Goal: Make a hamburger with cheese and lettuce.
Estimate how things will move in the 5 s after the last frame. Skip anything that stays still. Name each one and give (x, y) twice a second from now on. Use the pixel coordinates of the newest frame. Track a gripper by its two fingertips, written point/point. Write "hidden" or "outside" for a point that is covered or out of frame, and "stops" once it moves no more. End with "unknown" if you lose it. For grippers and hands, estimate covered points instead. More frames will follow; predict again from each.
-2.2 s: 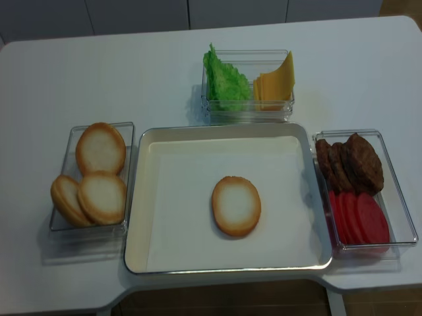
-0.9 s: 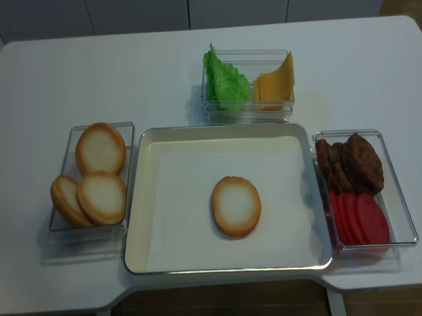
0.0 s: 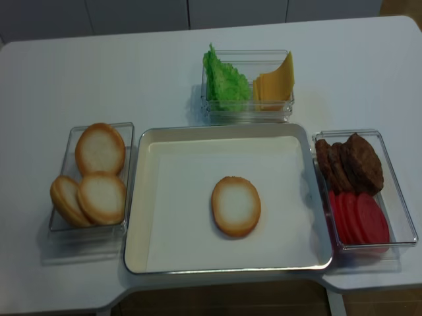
black robot gripper: outside outside (318, 14)/(343, 24) (250, 19)/(270, 26) (218, 42)/(237, 48) (210, 55)/(228, 61) (210, 61)/(228, 66) (211, 66)/(227, 70) (214, 68)/(224, 71) (217, 70)/(221, 71) (217, 64)/(221, 66)

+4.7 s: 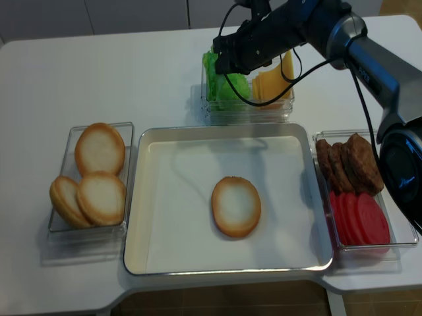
green lettuce leaf: (223, 77) (221, 68) (220, 51) (242, 30) (276, 41) (302, 151) (277, 161) (270, 160) (266, 169) (257, 181) (250, 190)
black robot gripper: (217, 71)/(221, 72) (217, 61)/(221, 62) (221, 42)/(225, 43) (242, 12)/(246, 14) (278, 22)/(283, 23) (303, 135)/(309, 137) (278, 148)/(283, 149) (269, 149)/(274, 150) (265, 157)/(269, 158) (253, 166)/(257, 168) (239, 173)/(244, 175)

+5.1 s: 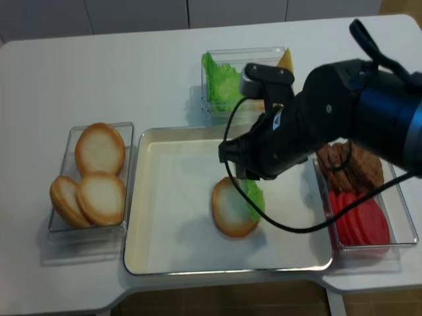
green lettuce leaf: (249, 192) (245, 199) (243, 204) (236, 206) (232, 206) stops
black robot gripper: (237, 176)/(242, 177) (231, 185)/(236, 186) (226, 193)/(231, 194) (222, 194)/(242, 195) (257, 185)/(283, 185) (348, 162)/(376, 162) outside outside outside outside outside

